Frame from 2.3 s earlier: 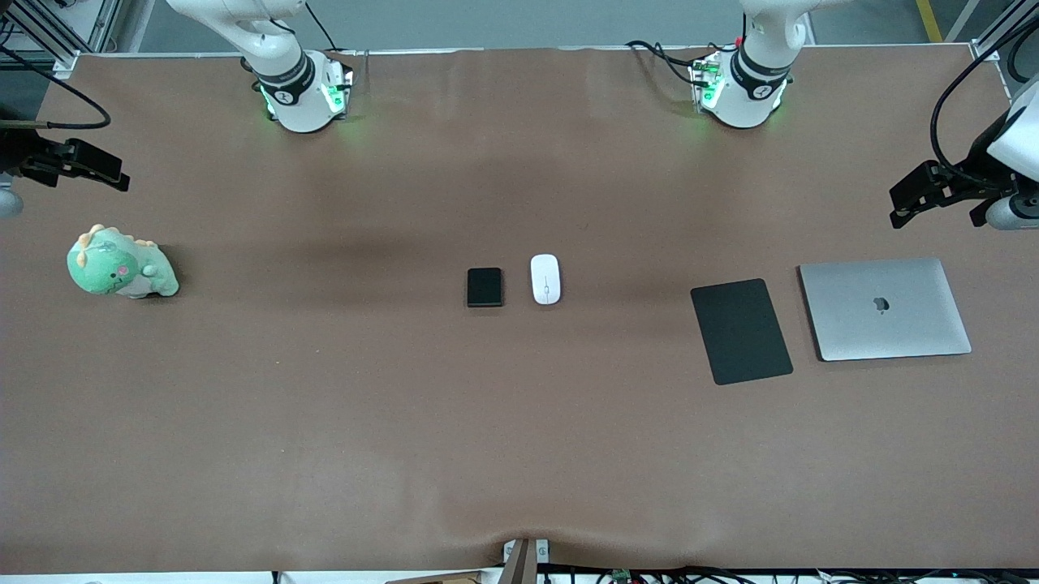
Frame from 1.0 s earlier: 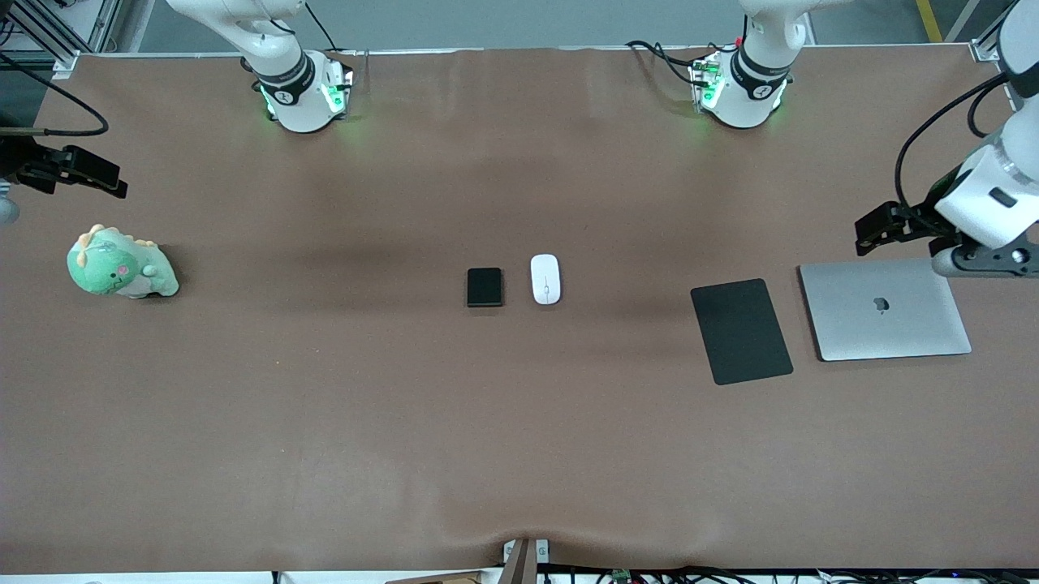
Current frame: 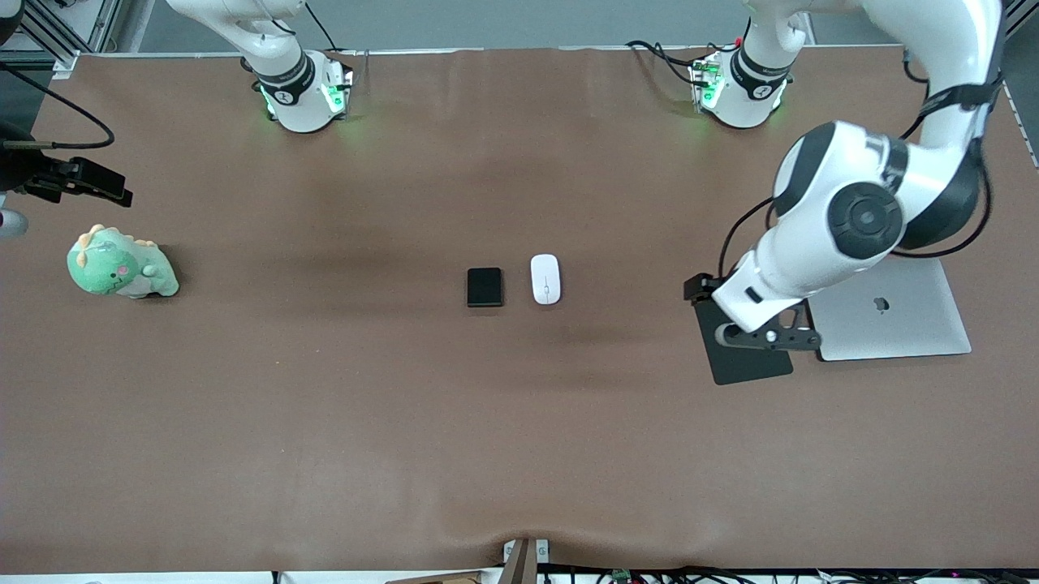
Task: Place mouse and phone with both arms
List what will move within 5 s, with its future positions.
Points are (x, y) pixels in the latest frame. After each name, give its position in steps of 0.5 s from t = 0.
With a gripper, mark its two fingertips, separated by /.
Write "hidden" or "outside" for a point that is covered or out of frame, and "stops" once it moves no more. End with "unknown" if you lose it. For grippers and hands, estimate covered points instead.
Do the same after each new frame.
white computer mouse: (545, 279) (545, 279) (545, 279) (545, 279) (545, 279) hidden hidden hidden hidden hidden (716, 322)
robot's left gripper: (694, 301)/(748, 305) (628, 313)/(677, 313) (585, 303)/(631, 305) (551, 293)/(596, 295) (536, 281)/(578, 282) (527, 281)/(568, 280) (527, 280)/(564, 279) (532, 282)/(558, 281) (553, 308)/(581, 306) (637, 331)/(667, 328) (710, 331)/(741, 328)
robot's right gripper: (64, 197)/(129, 201) (73, 211)/(137, 214) (100, 225)/(163, 224) (136, 245)/(197, 241) (177, 255)/(235, 248) (217, 248)/(271, 247) (260, 264)/(310, 266) (291, 256)/(340, 260) (340, 255)/(387, 263) (395, 258)/(439, 264) (436, 274)/(477, 281)

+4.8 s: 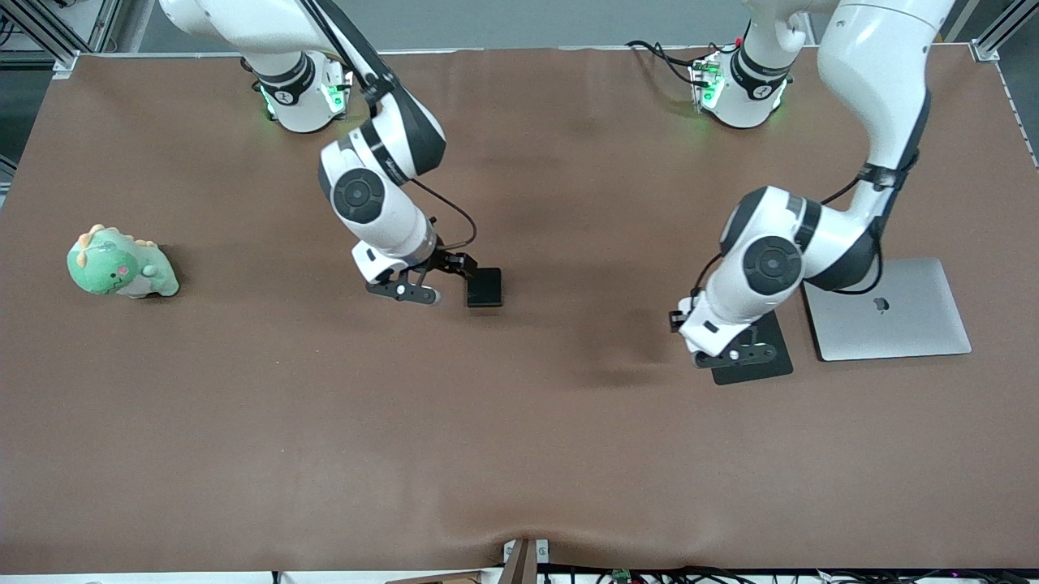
white computer mouse: (695, 320) (745, 326) stops
small black folded phone: (484, 287) (484, 287) (484, 287) (484, 287) (484, 287) (484, 287) (483, 287) (478, 289) (433, 294) (378, 292) (331, 287)
robot's left gripper: (682, 330)/(712, 326) (733, 333)/(762, 330) (733, 338)/(759, 334) (732, 339)/(760, 334) (738, 355)/(780, 348) (772, 334)/(823, 326) (791, 326)/(846, 318) (826, 322)/(888, 315) (841, 306)/(905, 298) (851, 289)/(918, 281) (864, 290)/(930, 281)
robot's right gripper: (424, 266)/(466, 274) (447, 276)/(487, 283) (459, 282)/(498, 287) (463, 287)/(502, 290) (467, 289)/(500, 292) (465, 289)/(504, 295) (468, 289)/(506, 294) (461, 289)/(494, 295) (419, 291)/(453, 302) (358, 287)/(393, 295) (312, 285)/(347, 291)

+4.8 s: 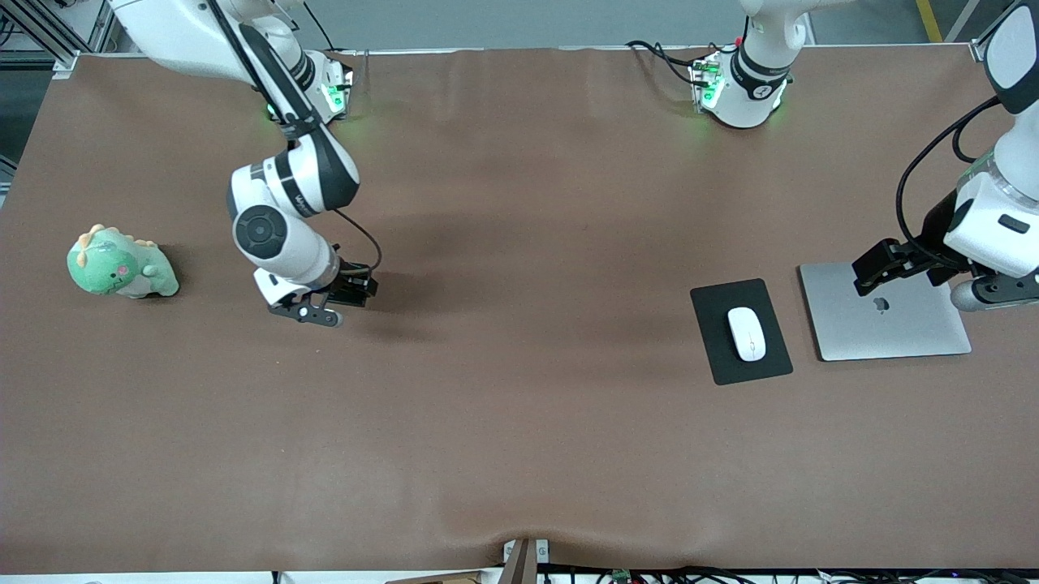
small black folded phone: (349, 287) (305, 286) (263, 285) (247, 282) stops
robot's left gripper: (861, 290)/(928, 281) (851, 280)/(916, 272) (873, 238)/(943, 230) (881, 232)/(952, 223) (873, 222)/(946, 216) (904, 202)/(981, 197) (903, 202)/(978, 198) (901, 202)/(976, 198) (892, 197)/(966, 194) (891, 179)/(965, 176) (893, 171)/(967, 168)
robot's right gripper: (333, 284)/(367, 291) (287, 287)/(322, 290) (242, 291)/(276, 289) (231, 287)/(264, 284) (236, 286)/(268, 284) (220, 289)/(260, 284) (174, 286)/(219, 280) (119, 291)/(170, 284) (69, 249)/(126, 241) (34, 212)/(98, 204) (53, 189)/(120, 184)

